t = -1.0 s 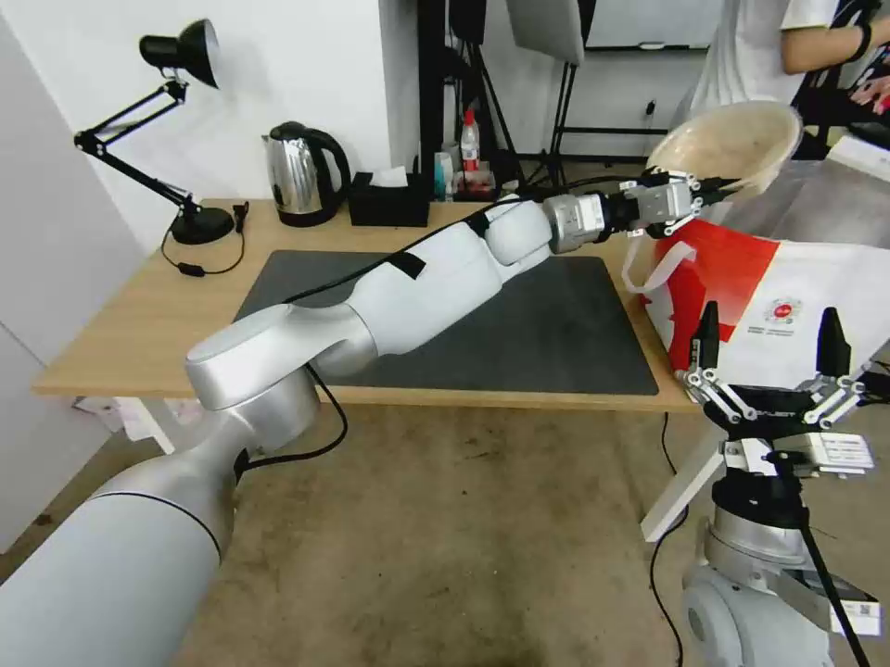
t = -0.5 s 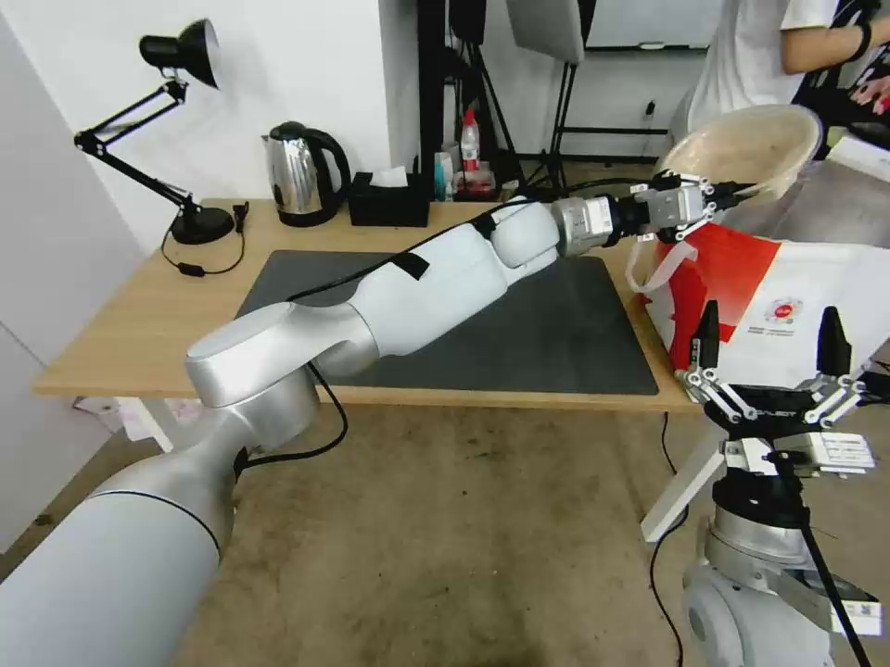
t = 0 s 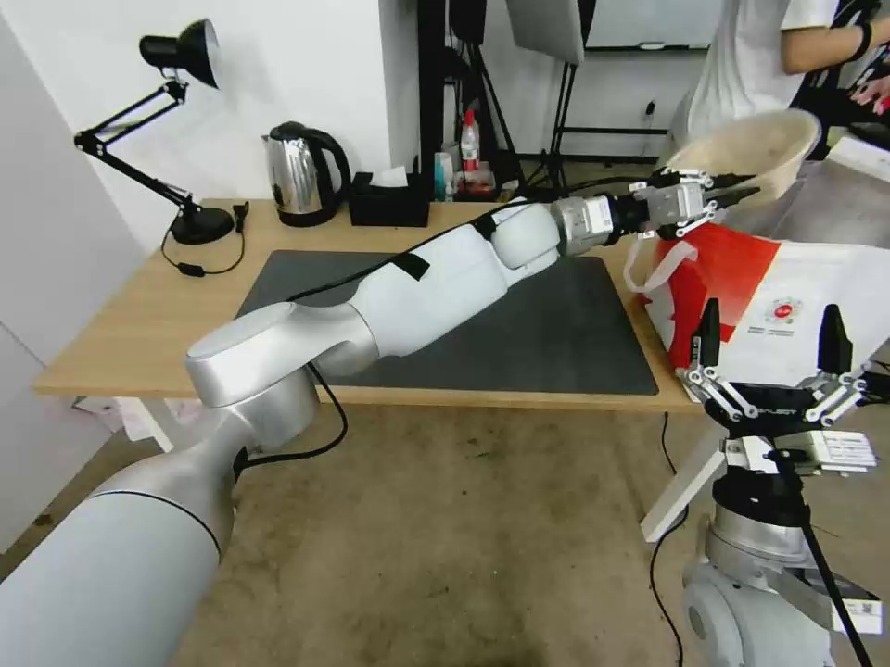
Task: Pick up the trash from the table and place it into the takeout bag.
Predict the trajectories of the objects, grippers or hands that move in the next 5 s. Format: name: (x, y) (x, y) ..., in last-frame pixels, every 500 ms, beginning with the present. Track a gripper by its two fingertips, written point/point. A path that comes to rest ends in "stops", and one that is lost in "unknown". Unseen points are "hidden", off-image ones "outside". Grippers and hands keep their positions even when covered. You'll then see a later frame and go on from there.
beige disposable bowl: (743, 160) (745, 239) hidden hidden hidden hidden hidden hidden hidden hidden hidden
robot's left gripper: (752, 179)/(754, 188) (743, 155)/(753, 209) (738, 138)/(753, 218) (755, 81)/(781, 170) (616, 59)/(667, 127) (455, 97)/(522, 141) (217, 193)/(305, 211) (164, 279)/(267, 280) (171, 300)/(279, 299) (180, 302)/(288, 302) (182, 303)/(290, 304)
robot's right gripper: (828, 306)/(713, 301) (829, 304)/(714, 299) (829, 299)/(714, 294) (839, 288)/(720, 287) (842, 280)/(720, 281) (818, 278)/(700, 283) (793, 287)/(681, 293) (771, 292)/(666, 301) (749, 309)/(648, 320) stops

